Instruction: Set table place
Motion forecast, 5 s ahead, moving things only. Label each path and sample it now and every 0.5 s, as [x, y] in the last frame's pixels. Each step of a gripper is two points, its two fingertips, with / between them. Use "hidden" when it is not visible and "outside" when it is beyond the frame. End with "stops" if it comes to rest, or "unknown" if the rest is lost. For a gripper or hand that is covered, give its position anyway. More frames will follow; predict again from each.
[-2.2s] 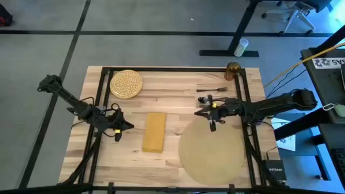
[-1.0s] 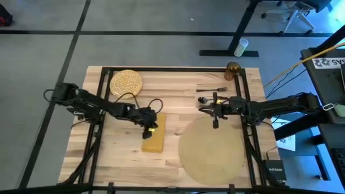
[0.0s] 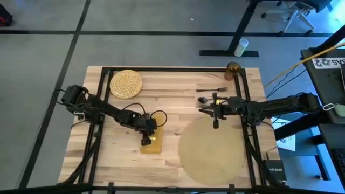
dark metal fork: [212, 90] [212, 90] [212, 90] [212, 90] [212, 90] [212, 90] [212, 90] [212, 90] [207, 89] [192, 90] [182, 102]
right gripper: [198, 110]/[198, 109] [198, 110]/[198, 109] [204, 107]/[204, 105] [218, 100]/[217, 94] [217, 97]/[216, 90] [216, 94]/[216, 87] [217, 93]/[216, 87] [216, 91]/[216, 88] [213, 90]/[213, 88] [198, 91]/[197, 88] [187, 100]/[186, 98]

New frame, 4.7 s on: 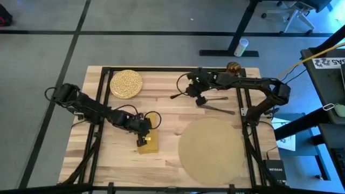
dark metal fork: [185, 92] [180, 109] [175, 117] [172, 119] stops
left gripper: [144, 133]/[147, 129] [147, 133]/[148, 130] [148, 133]/[149, 130] [147, 133]/[148, 130] [147, 133]/[148, 130] [147, 132]/[148, 130] [150, 132]/[150, 130] [153, 129]/[153, 127] [155, 120]/[156, 117] [154, 118]/[156, 113] [155, 119]/[160, 113]
right gripper: [191, 92]/[190, 89] [184, 105]/[183, 104] [178, 113]/[176, 112] [175, 114]/[172, 113] [174, 114]/[170, 113] [175, 114]/[169, 112] [183, 112]/[176, 110] [194, 113]/[188, 108] [197, 115]/[194, 111] [195, 115]/[194, 113] [198, 116]/[197, 114]

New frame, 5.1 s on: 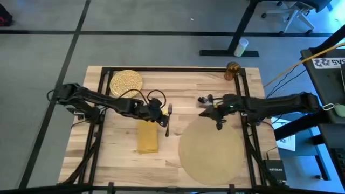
dark metal fork: [169, 120] [169, 120] [169, 120] [169, 120] [169, 120] [169, 120] [169, 120] [168, 120] [175, 122] [162, 139] [157, 139]
left gripper: [155, 120]/[161, 114] [157, 119]/[165, 115] [162, 118]/[171, 116] [162, 119]/[173, 119] [164, 119]/[173, 119] [165, 119]/[172, 119] [165, 119]/[170, 119] [167, 119]/[169, 119] [174, 120]/[176, 120] [161, 136]/[163, 136] [156, 137]/[159, 137]
right gripper: [199, 116]/[198, 114] [209, 110]/[209, 109] [209, 112]/[209, 110] stops

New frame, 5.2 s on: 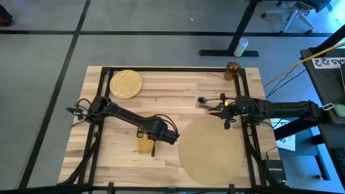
dark metal fork: [155, 139] [149, 138] [148, 134] stops
left gripper: [155, 137]/[157, 137] [148, 136]/[150, 136] [147, 132]/[149, 132] [146, 133]/[148, 133] [146, 132]/[148, 132] [145, 132]/[149, 133] [144, 132]/[150, 133] [143, 132]/[151, 133] [144, 131]/[151, 133] [154, 134]/[161, 130] [166, 135]/[167, 127]

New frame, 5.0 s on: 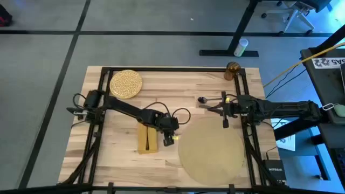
large round beige placemat: [211, 151] [211, 151] [211, 151] [211, 151] [203, 148] [195, 145] [191, 141] [188, 136] [185, 133] stops
left gripper: [166, 135]/[168, 127] [165, 137]/[167, 129] [169, 137]/[171, 131] [178, 137]/[180, 135] [171, 136]/[172, 133] [164, 134]/[165, 131] [162, 129]/[163, 126] [159, 125]/[160, 121] [156, 125]/[157, 120] [154, 132]/[156, 124] [153, 135]/[156, 126]
right gripper: [207, 110]/[207, 108] [207, 107]/[207, 105] [208, 105]/[208, 103] [208, 105]/[208, 103] [208, 105]/[208, 103] [208, 105]/[208, 103] [207, 105]/[207, 103] [207, 105]/[207, 103] [209, 106]/[209, 103] [215, 108]/[214, 101] [217, 109]/[216, 102]

